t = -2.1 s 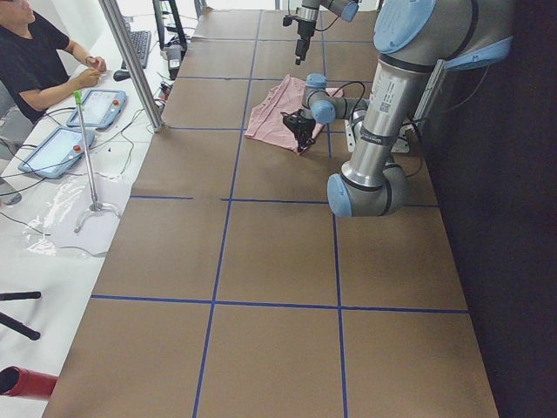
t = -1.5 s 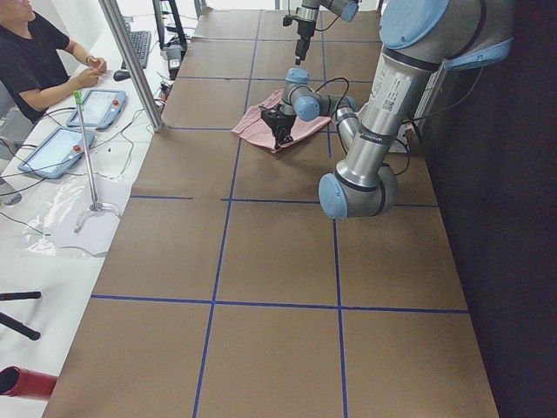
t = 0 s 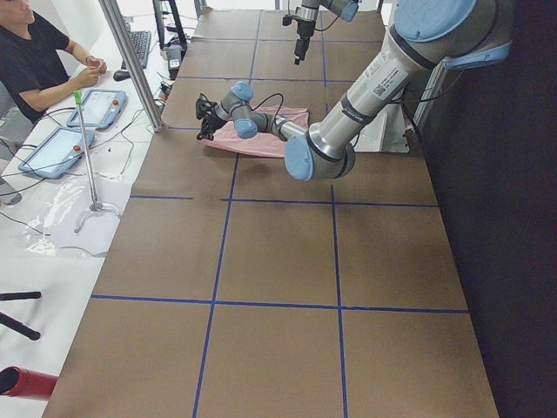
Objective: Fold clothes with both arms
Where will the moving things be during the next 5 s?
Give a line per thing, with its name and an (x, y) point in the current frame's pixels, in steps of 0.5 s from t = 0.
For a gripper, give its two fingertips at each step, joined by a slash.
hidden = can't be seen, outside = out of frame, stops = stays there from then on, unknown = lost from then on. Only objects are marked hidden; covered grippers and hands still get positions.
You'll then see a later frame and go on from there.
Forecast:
robot's left gripper: (199, 139)/(199, 139) (198, 144)/(198, 132) (221, 143)/(219, 126) (255, 140)/(251, 123) (290, 146)/(283, 131) (306, 153)/(295, 140) (314, 161)/(302, 150) (315, 160)/(303, 149) (311, 157)/(308, 154) (310, 152)/(310, 152) (308, 149)/(307, 148)
robot's right gripper: (297, 66)/(302, 62) (294, 65)/(299, 61) (289, 63)/(294, 59) (289, 65)/(292, 59) (289, 71)/(290, 63) (288, 74)/(289, 66) (285, 74)/(287, 65) (284, 72)/(286, 63) (283, 71)/(286, 63) (284, 71)/(286, 62) (289, 79)/(294, 71)

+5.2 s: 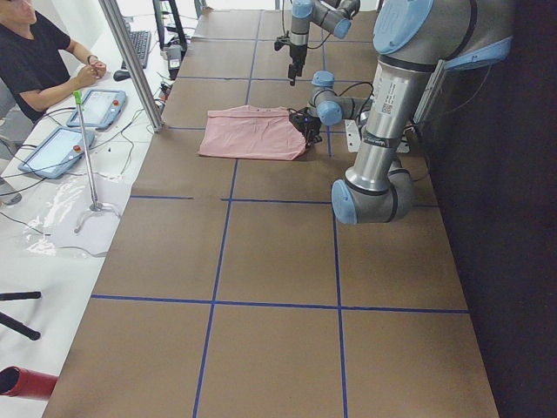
pink shirt: (254, 133) (254, 133) (254, 133) (254, 133) (254, 133) (254, 133) (255, 132) (256, 131) (266, 131) stops
robot's left gripper: (307, 148)/(307, 148) (306, 144)/(305, 144) (305, 144)/(305, 143) (305, 144)/(305, 144) (305, 144)/(305, 144) (306, 144)/(305, 144) (306, 144)/(305, 143) (307, 141)/(306, 140) (319, 134)/(318, 134) (327, 128)/(327, 127) (315, 129)/(314, 128)
robot's right gripper: (293, 88)/(300, 79) (293, 108)/(301, 98) (294, 117)/(302, 108) (298, 119)/(306, 110) (300, 121)/(308, 111) (302, 120)/(307, 115) (304, 118)/(305, 118) (304, 114)/(304, 113) (308, 107)/(308, 107) (315, 103)/(315, 103) (301, 103)/(301, 103)

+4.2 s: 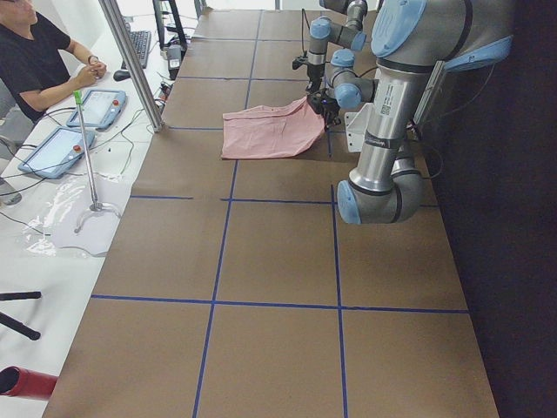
pink shirt: (274, 131) (270, 132) (266, 133) (260, 133) (254, 133) (248, 132) stops
robot's left gripper: (325, 131)/(325, 130) (323, 127)/(323, 127) (305, 130)/(305, 130) (274, 128)/(274, 127) (221, 147)/(218, 139) (208, 153)/(201, 135) (194, 160)/(191, 139) (176, 187)/(184, 167) (199, 241)/(212, 216) (225, 284)/(233, 256) (233, 294)/(242, 266)
robot's right gripper: (312, 104)/(313, 104) (310, 102)/(311, 102) (292, 107)/(292, 107) (263, 109)/(264, 109) (223, 112)/(228, 110) (207, 98)/(219, 93) (205, 61)/(214, 53) (235, 23)/(237, 14) (268, 11)/(267, 4) (273, 13)/(272, 6) (275, 13)/(275, 7)

